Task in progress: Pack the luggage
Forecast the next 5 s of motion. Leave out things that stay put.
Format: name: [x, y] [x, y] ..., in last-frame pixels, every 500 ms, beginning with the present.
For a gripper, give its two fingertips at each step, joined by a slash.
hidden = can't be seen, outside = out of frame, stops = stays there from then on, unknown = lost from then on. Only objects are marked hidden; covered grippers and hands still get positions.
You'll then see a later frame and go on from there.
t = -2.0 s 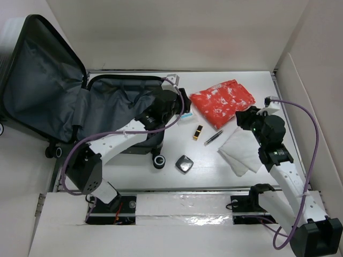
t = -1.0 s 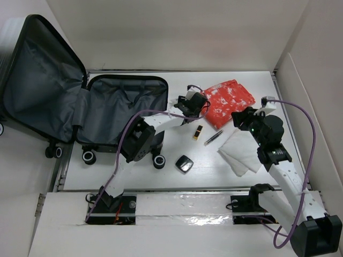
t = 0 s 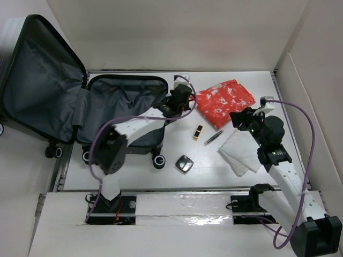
black and gold lipstick: [198, 132] [198, 132] [198, 132] [183, 126] [146, 111] hidden hidden hidden hidden hidden hidden
slim dark cosmetic pen: [213, 138] [213, 138] [213, 138] [213, 138] [213, 138] [213, 138] [213, 138] [212, 137] [198, 142] [144, 106] hidden
robot's left gripper: [183, 101]/[185, 101] [132, 102]/[146, 95] [142, 105]/[147, 104] [131, 116]/[139, 117] [121, 118]/[133, 118] [116, 118]/[131, 117] [118, 118]/[133, 118] stops
robot's right gripper: [230, 112]/[237, 112] [221, 116]/[223, 116] [196, 126]/[209, 123] [195, 129]/[198, 129] [163, 105]/[168, 103] [192, 126]/[192, 126] [210, 138]/[222, 139] [209, 135]/[213, 135] [198, 138]/[200, 138] [146, 105]/[155, 101] [175, 157]/[189, 147]

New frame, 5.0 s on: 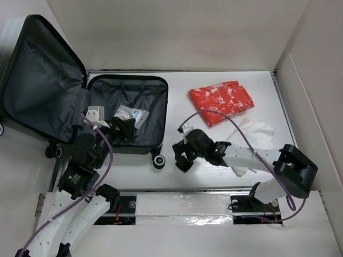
clear packet with blue label: [131, 116] [131, 116] [131, 116] [129, 113] [127, 112] [126, 111] [126, 111] [126, 111] [126, 111] [124, 111] hidden
dark square compact: [184, 164] [183, 164] [174, 148] [156, 121] hidden hidden hidden [127, 126] [127, 126] [126, 125] hidden
red patterned folded cloth: [221, 102] [221, 102] [221, 102] [221, 102] [221, 102] [221, 102] [221, 102] [222, 102] [208, 99] [143, 89] [124, 107]
robot's left gripper: [120, 118]/[134, 118] [122, 117]/[137, 118] [122, 117]/[137, 118] [121, 117]/[134, 117] [157, 115]/[158, 115] [195, 100]/[209, 100] [192, 111]/[207, 106] [201, 103]/[205, 101] [195, 95]/[198, 94] [112, 93]/[114, 92] [97, 113]/[105, 104]
robot's right gripper: [176, 157]/[189, 147] [180, 169]/[192, 157] [171, 151]/[182, 142] [152, 121]/[167, 110] [228, 122]/[228, 122] [230, 123]/[247, 124] [229, 123]/[246, 123] [226, 125]/[242, 123] [226, 125]/[242, 123] [225, 126]/[241, 123] [227, 126]/[238, 124]

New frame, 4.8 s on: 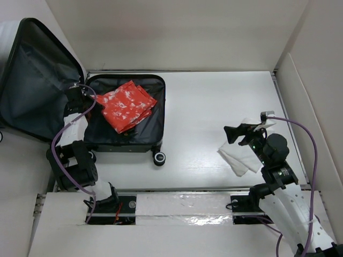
white folded cloth: [247, 146] [247, 146] [247, 146] [241, 143] [229, 138] [227, 138] [231, 138] [214, 125] [160, 110] [121, 109] [118, 109]
robot's left gripper: [102, 109]/[103, 107] [118, 86]/[132, 79] [191, 109]/[204, 112] [194, 133]/[208, 138] [192, 134]/[205, 138] [198, 140]/[211, 140] [210, 132]/[222, 133] [210, 124]/[212, 125] [130, 84]/[132, 84] [95, 118]/[105, 110] [50, 123]/[52, 121]
robot's right gripper: [225, 126]/[240, 124] [234, 126]/[238, 127] [256, 126]/[270, 138] [253, 127]/[264, 140] [224, 115]/[237, 122] [234, 101]/[249, 108] [240, 103]/[256, 109] [236, 110]/[251, 114] [234, 110]/[249, 113] [232, 111]/[246, 113] [233, 114]/[234, 114]

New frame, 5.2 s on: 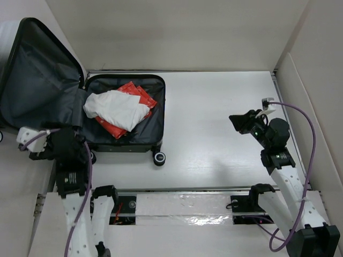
space-print suitcase: [77, 97] [77, 97] [78, 95] [105, 95] [118, 102] [123, 104] [124, 104] [135, 104] [155, 105] [166, 104] [164, 105]
robot's left gripper: [44, 139]/[51, 122] [35, 144]/[43, 128] [33, 130]/[34, 128] [90, 119]/[102, 116] [163, 130]/[179, 140] [65, 76]/[67, 75] [59, 97]/[60, 96] [75, 102]/[76, 101] [115, 124]/[116, 123] [113, 125]/[118, 119] [110, 126]/[116, 121]
robot's right gripper: [229, 115]/[232, 115] [222, 117]/[227, 116] [221, 118]/[226, 117] [218, 120]/[223, 119] [218, 119]/[221, 119] [216, 120]/[216, 120] [214, 120]/[214, 120] [225, 118]/[225, 118] [235, 108]/[247, 110] [205, 72]/[219, 75] [192, 82]/[205, 83]

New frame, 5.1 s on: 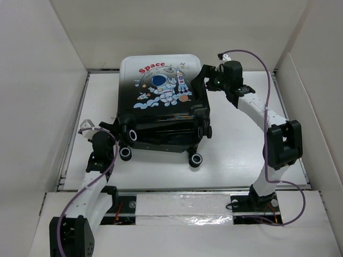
space-print suitcase: [164, 105] [165, 104] [170, 102] [176, 111] [180, 118] [180, 118] [180, 118] [174, 116] [175, 115] [181, 115] [183, 115]
robot's left gripper: [109, 132]/[116, 125] [114, 134]/[117, 131] [130, 138]/[134, 136] [161, 156]/[180, 153] [153, 152]/[155, 152] [144, 100]/[154, 96] [116, 86]/[122, 79] [125, 108]/[130, 101] [131, 130]/[137, 124] [132, 139]/[138, 135] [136, 137]/[142, 133]
robot's right gripper: [192, 82]/[206, 83] [195, 82]/[209, 83] [189, 75]/[202, 75] [185, 65]/[198, 63] [197, 70]/[198, 70] [237, 115]/[237, 115] [238, 132]/[238, 132] [221, 118]/[221, 118] [206, 85]/[207, 84] [187, 62]/[198, 60] [241, 106]/[241, 106]

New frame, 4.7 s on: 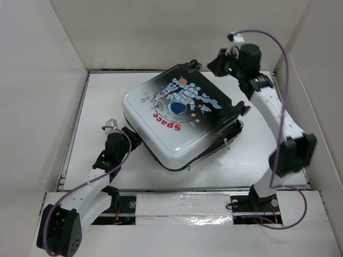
space-print suitcase: [182, 115] [183, 114] [181, 112] [168, 105] [173, 104] [176, 103] [176, 103] [176, 102] [179, 100] [183, 99] [183, 99]
robot's left gripper: [134, 139]/[140, 135] [137, 137]/[143, 134] [124, 136]/[133, 129] [139, 139]/[141, 138] [153, 140]/[154, 139] [152, 144]/[156, 143] [156, 152]/[158, 152] [166, 151]/[168, 151] [173, 147]/[174, 147] [181, 145]/[183, 145] [140, 112]/[150, 108]
robot's right gripper: [208, 65]/[208, 65] [242, 128]/[242, 128] [232, 134]/[232, 134] [224, 104]/[224, 104] [214, 140]/[214, 140] [200, 159]/[208, 153] [198, 147]/[206, 142] [198, 145]/[198, 145] [197, 154]/[197, 154] [184, 152]/[184, 152] [180, 151]/[180, 151]

